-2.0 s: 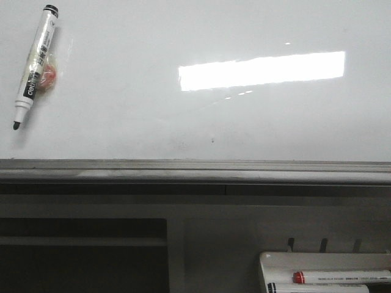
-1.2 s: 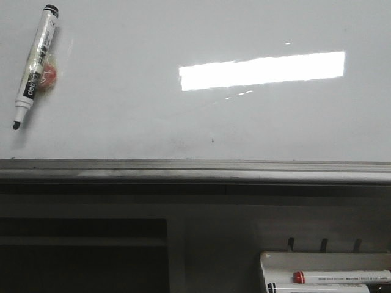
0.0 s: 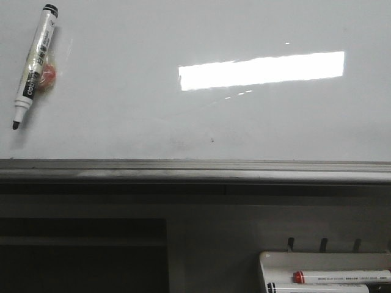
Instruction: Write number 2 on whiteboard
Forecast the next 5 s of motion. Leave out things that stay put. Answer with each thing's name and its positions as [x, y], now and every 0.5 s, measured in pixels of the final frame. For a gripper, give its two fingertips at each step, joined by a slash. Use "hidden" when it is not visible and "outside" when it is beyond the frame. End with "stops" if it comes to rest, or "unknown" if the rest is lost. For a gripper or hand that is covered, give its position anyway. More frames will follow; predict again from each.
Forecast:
black whiteboard marker with taped red magnet: [35, 67] [35, 67] [35, 67] [35, 67] [40, 68] [58, 61] [79, 49] [79, 64] [78, 70] [92, 67] [135, 53]
left gripper: outside outside outside [26, 93]/[0, 98] [47, 96]/[27, 101] [62, 108]/[44, 104] [73, 114]/[58, 101] [63, 140]/[51, 123] [58, 149]/[48, 129] [56, 154]/[45, 133] outside
right gripper: outside outside outside outside outside outside outside outside outside [113, 21]/[143, 15] [147, 15]/[168, 10]

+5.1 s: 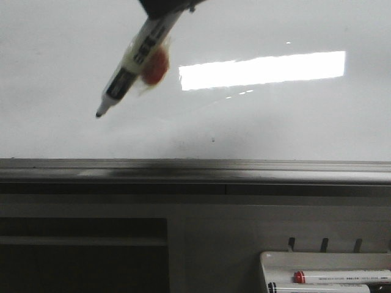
black whiteboard marker with taped red magnet: [144, 51] [178, 0] [199, 7] [246, 0] [187, 74] [287, 65] [237, 40] [175, 12] [137, 7] [98, 2] [84, 4]
left gripper: outside outside outside outside outside outside outside outside outside [62, 43]/[46, 27] [61, 51]/[46, 34]
right gripper: [154, 13]/[173, 9] outside outside outside [202, 57]/[214, 60] [316, 53]/[327, 56] [279, 20]/[291, 21] outside outside outside outside

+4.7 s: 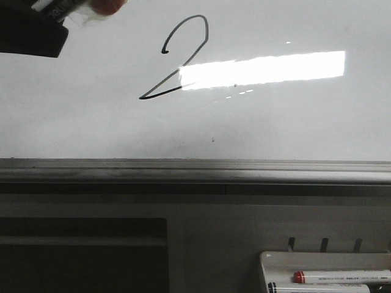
black whiteboard marker with taped red magnet: [83, 0] [84, 7] [91, 40] [100, 12] [94, 35] [76, 53] [65, 45] [57, 38] [54, 70] stops
left gripper: [62, 43]/[46, 27] [61, 57]/[46, 39] [64, 95]/[49, 73] [81, 66]/[64, 51] [85, 81]/[68, 77] [79, 95]/[63, 99] [72, 88]/[57, 95] [66, 82]/[53, 89] [64, 111]/[51, 119] [75, 104]/[51, 122] [72, 90]/[40, 117]

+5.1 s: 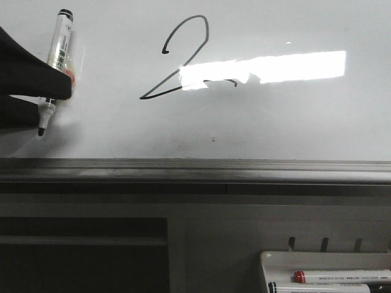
left gripper: [70, 88]/[38, 115] [36, 50]/[18, 75] outside outside outside outside outside outside outside outside outside

